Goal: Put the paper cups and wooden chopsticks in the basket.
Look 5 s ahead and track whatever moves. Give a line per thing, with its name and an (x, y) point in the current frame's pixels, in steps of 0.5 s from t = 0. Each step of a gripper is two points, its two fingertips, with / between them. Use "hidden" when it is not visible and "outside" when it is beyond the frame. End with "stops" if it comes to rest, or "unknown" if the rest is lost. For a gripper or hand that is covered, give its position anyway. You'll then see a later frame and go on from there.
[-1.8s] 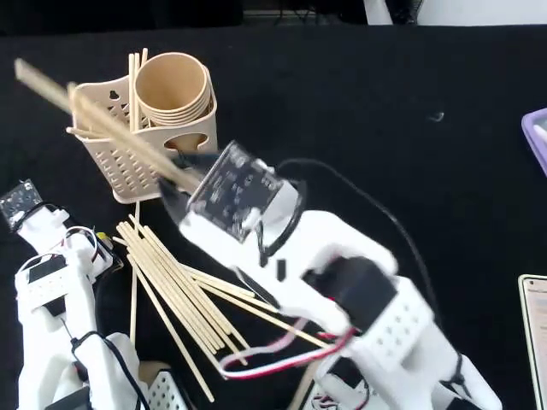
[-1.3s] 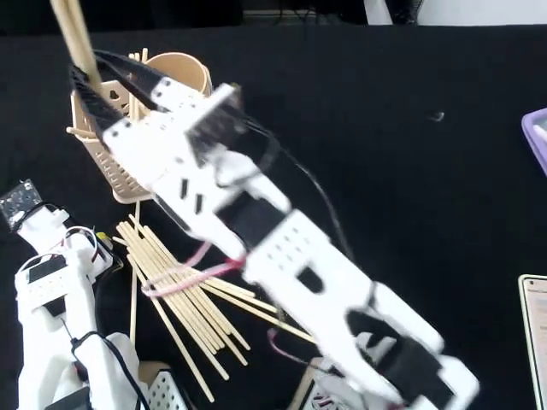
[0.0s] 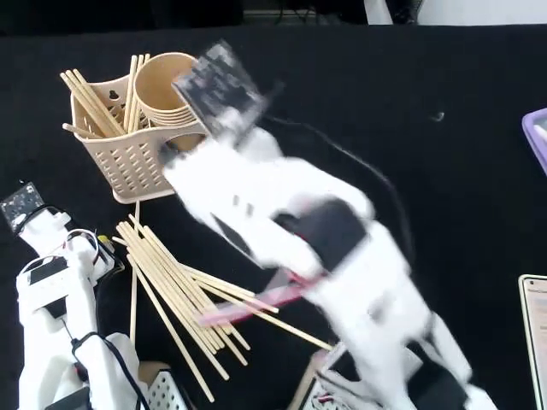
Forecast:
wooden chopstick: (135, 276) (135, 276) (135, 276) (135, 276) (135, 276) (133, 276) (123, 272) (116, 270) stops
wooden chopstick: (184, 267) (184, 267) (184, 267) (184, 267) (184, 263) (186, 255) (180, 249) (176, 247) stops
wooden chopstick: (208, 281) (208, 281) (208, 281) (208, 281) (208, 275) (206, 261) (196, 246) (191, 239) stops
pair of wooden chopsticks: (261, 313) (261, 313) (261, 313) (261, 313) (263, 300) (261, 274) (248, 264) (241, 262) stops
left gripper: (97, 281)/(106, 274) (97, 281)/(106, 274) (93, 282)/(101, 276) (85, 285)/(93, 278) (82, 286)/(91, 279) stops
right gripper: (162, 149)/(201, 132) (261, 281)/(279, 260) (283, 321)/(294, 297) (275, 331)/(283, 307) (266, 311)/(272, 292) (255, 278)/(260, 266) (236, 272)/(243, 257) (214, 279)/(225, 257) (207, 279)/(220, 255) (210, 276)/(223, 252) (210, 282)/(223, 257)

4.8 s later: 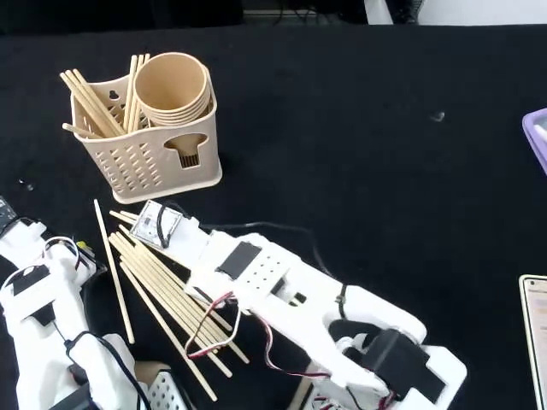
wooden chopstick: (176, 247) (176, 247) (176, 249) (178, 252) (183, 254) (184, 252) (185, 243) (203, 252) (203, 253) (203, 253) (201, 248)
wooden chopstick: (191, 239) (191, 239) (190, 243) (189, 252) (192, 251) (193, 249) (194, 244) (211, 252) stops
pair of wooden chopsticks: (239, 262) (239, 261) (236, 265) (229, 270) (231, 269) (234, 267) (236, 265) (251, 269) (251, 271) (248, 272) (244, 270)
right gripper: (210, 278)/(224, 253) (210, 279)/(223, 255) (214, 271)/(225, 252) (218, 271)/(225, 258) (214, 269)/(222, 256) (217, 265)/(224, 254) (225, 265)/(231, 254) (229, 265)/(235, 254) (225, 267)/(236, 248) (226, 266)/(234, 253) (227, 264)/(233, 253)

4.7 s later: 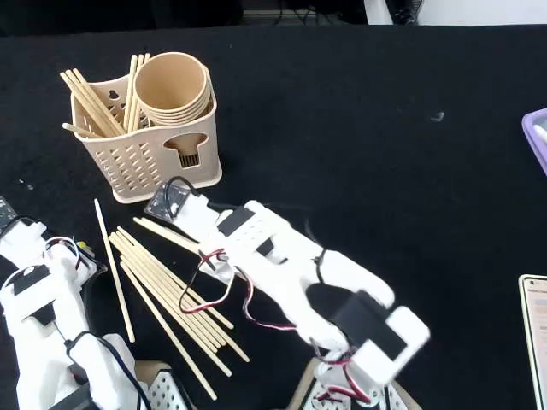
wooden chopstick: (203, 253) (199, 245) (205, 252) (211, 257) (209, 248) (216, 256) (219, 257) (217, 262) stops
pair of wooden chopsticks: (247, 272) (243, 268) (246, 274) (248, 279) (248, 275) (249, 270) (252, 273) (254, 289) (255, 297) stops
right gripper: (227, 266)/(233, 255) (227, 262)/(232, 252) (230, 268)/(236, 258) (233, 272)/(240, 262) (236, 266)/(243, 256) (235, 268)/(247, 250) (232, 273)/(247, 250) (227, 282)/(241, 256) (223, 286)/(237, 258) stops

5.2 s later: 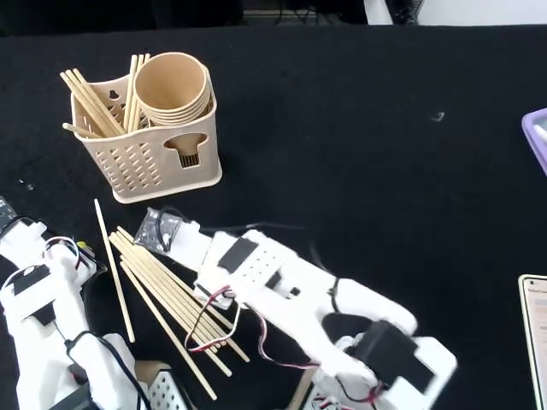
wooden chopstick: (215, 265) (215, 263) (215, 261) (215, 263) (211, 262) (241, 233) (275, 261) (280, 262) (280, 265) (279, 271) (232, 250)
wooden chopstick: (212, 253) (211, 253) (210, 254) (210, 259) (220, 262) (250, 235) (282, 256) (294, 258) (297, 254) stops
pair of wooden chopsticks: (254, 295) (255, 290) (256, 283) (256, 275) (263, 281) (288, 266) (324, 287) (338, 297) (338, 299) stops
right gripper: (220, 284)/(233, 259) (220, 273)/(231, 255) (220, 265)/(227, 252) (220, 266)/(227, 255) (232, 273)/(238, 261) (255, 249)/(262, 237) (294, 274)/(302, 261) (311, 284)/(322, 263) (315, 287)/(324, 271) (316, 290)/(321, 281) (286, 276)/(291, 266)

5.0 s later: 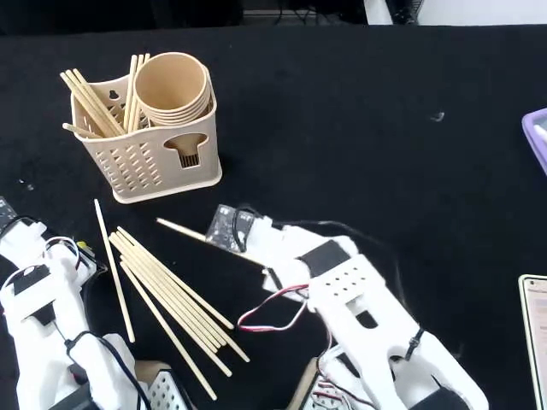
wooden chopstick: (232, 250) (250, 251) (248, 259) (232, 237) (246, 232) (256, 236) (256, 237) (256, 237) (256, 237) (255, 238) (254, 241)
pair of wooden chopsticks: (335, 300) (335, 300) (335, 301) (335, 301) (335, 301) (335, 302) (335, 302) (335, 302) (334, 297) (335, 291) (336, 284)
right gripper: (286, 276)/(291, 266) (301, 278)/(306, 268) (303, 290)/(309, 280) (295, 274)/(301, 264) (307, 270)/(314, 260) (307, 274)/(319, 256) (299, 284)/(313, 259) (296, 291)/(311, 261) (299, 282)/(310, 262) (301, 276)/(309, 261) (302, 274)/(309, 260)

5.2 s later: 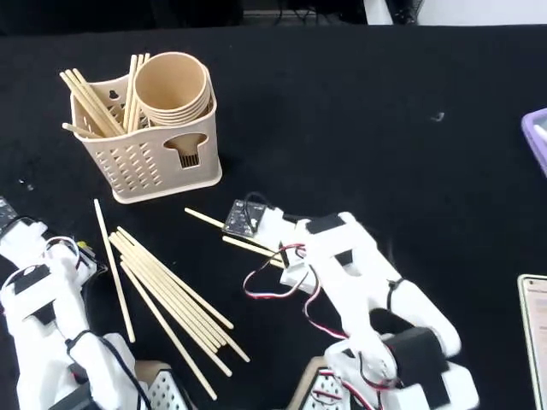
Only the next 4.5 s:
wooden chopstick: (253, 242) (253, 242) (255, 246) (260, 247) (262, 247) (264, 242) stops
wooden chopstick: (296, 263) (294, 264) (295, 271) (296, 270) (303, 277) (322, 255) (313, 210) (256, 197) (210, 238) (184, 241)
pair of wooden chopsticks: (336, 281) (335, 282) (338, 290) (340, 291) (355, 297) (374, 278) (358, 240) (266, 166) (166, 93) (110, 66)
right gripper: (303, 272)/(309, 260) (303, 273)/(309, 261) (305, 278)/(311, 265) (307, 280)/(313, 267) (316, 287)/(322, 275) (329, 265)/(335, 252) (308, 217)/(319, 203) (221, 133)/(238, 116) (130, 58)/(149, 43) (69, 24)/(91, 12)

